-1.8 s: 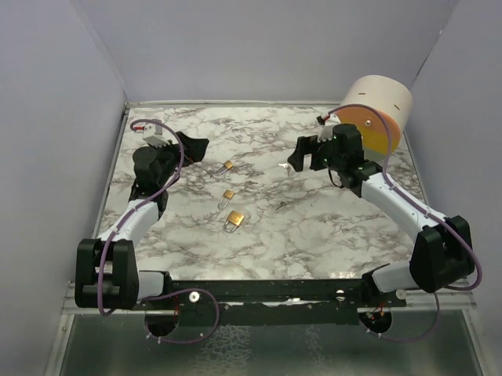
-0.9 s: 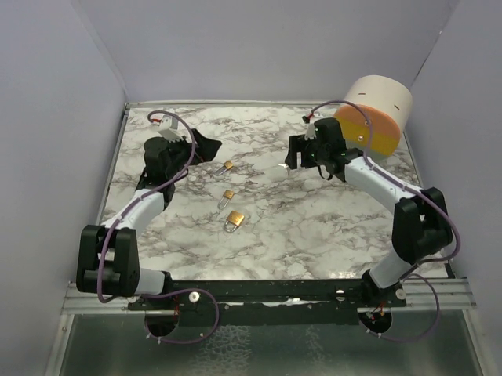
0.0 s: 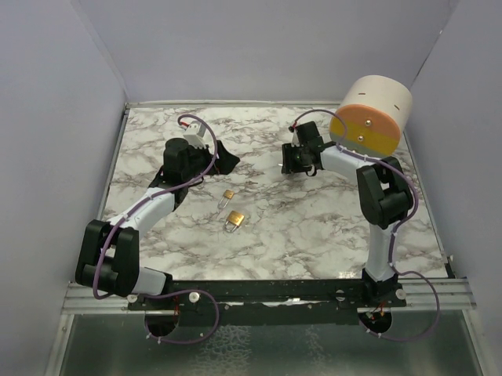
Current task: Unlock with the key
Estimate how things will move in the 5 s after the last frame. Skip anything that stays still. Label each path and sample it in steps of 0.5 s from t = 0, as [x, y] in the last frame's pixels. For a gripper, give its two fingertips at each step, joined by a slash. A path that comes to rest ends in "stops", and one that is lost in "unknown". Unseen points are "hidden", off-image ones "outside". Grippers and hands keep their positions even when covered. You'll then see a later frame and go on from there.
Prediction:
small silver key: [285, 166] [285, 166] [286, 164] hidden hidden [282, 152] [281, 149] [280, 150] [280, 152] [281, 154] [276, 159]
robot's left gripper: [219, 157]/[239, 159] [219, 159]/[239, 160] [218, 158]/[238, 160] [222, 160]/[242, 162] [231, 160]/[251, 163] [254, 162]/[266, 169] [265, 157]/[276, 166] [277, 155]/[282, 161] [282, 155]/[284, 157] [281, 160]/[282, 161] [280, 163]/[280, 163]
robot's right gripper: [282, 172]/[292, 171] [283, 169]/[291, 168] [288, 167]/[291, 167] [292, 167]/[293, 167] [285, 153]/[286, 153] [281, 143]/[282, 143] [280, 144]/[281, 143] [279, 146]/[280, 146] [279, 149]/[280, 149] stops

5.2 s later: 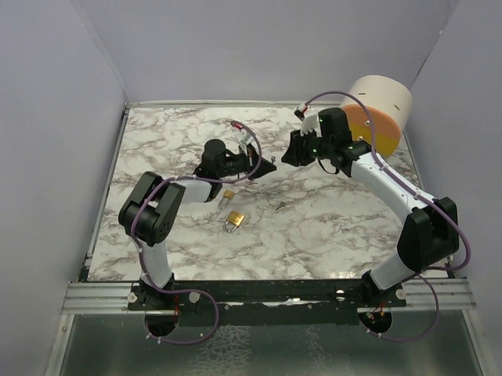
small silver key: [274, 161] [276, 163] [277, 162] [277, 161] [279, 160] [287, 160] [289, 160] [288, 160] stops
robot's left gripper: [276, 167]/[276, 167] [276, 169]/[276, 170] [279, 167]/[279, 167] [279, 167]/[279, 167] [270, 159]/[276, 166] [225, 147]/[244, 145] [214, 154]/[235, 153] [218, 165]/[240, 167] [215, 164]/[236, 170] [217, 162]/[234, 169] [226, 165]/[237, 170]
robot's right gripper: [283, 158]/[287, 157] [278, 153]/[284, 149] [273, 155]/[277, 152] [274, 154]/[275, 153] [276, 154]/[276, 153] [286, 152]/[287, 152] [289, 153]/[290, 153] [288, 152]/[289, 152] [288, 156]/[289, 156] stops

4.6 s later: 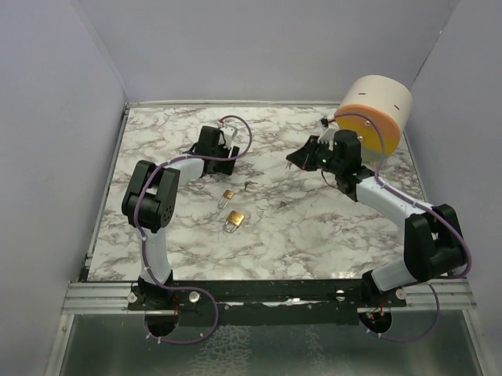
small silver key: [288, 163] [288, 164] [289, 164] [291, 161] [295, 152] [289, 155] [281, 160] [282, 158] [280, 159] stops
robot's left gripper: [218, 162]/[233, 168] [227, 166]/[237, 170] [230, 167]/[235, 169] [246, 160]/[251, 163] [270, 172]/[274, 176] [270, 169]/[274, 174] [270, 165]/[275, 169] [270, 167]/[275, 172] stops
robot's right gripper: [288, 156]/[289, 156] [289, 157]/[290, 157] [289, 158]/[290, 158] [292, 157]/[293, 157] [297, 143]/[298, 143] [289, 147]/[290, 147] [281, 153]/[282, 152] [283, 149]/[284, 149] [280, 150]/[281, 150] [279, 153]/[280, 153] [278, 154]/[279, 154]

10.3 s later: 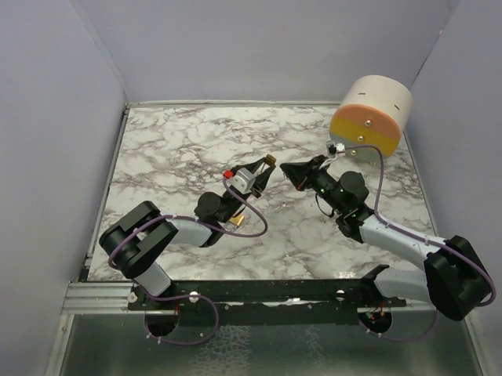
small brass padlock: [267, 163] [264, 164] [266, 176] [267, 175] [276, 175] [278, 175] [283, 176] stops
robot's left gripper: [268, 159]/[274, 164] [266, 161]/[271, 165] [268, 173]/[273, 178] [269, 172]/[274, 177] [278, 172]/[283, 177] [281, 173]/[285, 178] [288, 173]/[292, 179] stops
robot's right gripper: [282, 163]/[283, 163] [283, 158]/[284, 158] [285, 162]/[286, 162] [285, 161]/[286, 161] [282, 154]/[283, 154] stops

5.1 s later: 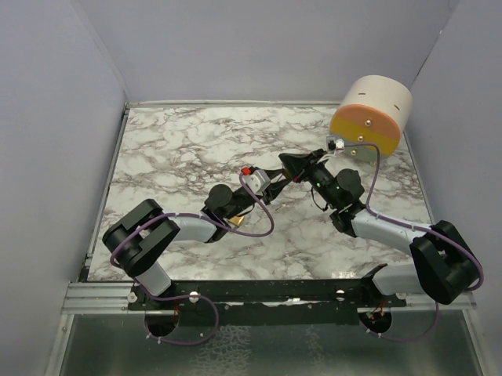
small brass padlock: [284, 175] [282, 174] [281, 172] [278, 173] [270, 182] [268, 184] [270, 181] stops
robot's left gripper: [286, 171]/[290, 176] [284, 170]/[288, 176] [281, 169]/[286, 174] [279, 170]/[284, 175] [271, 179]/[275, 184] [270, 181]/[274, 187] [271, 178]/[276, 183] [271, 175]/[276, 181] stops

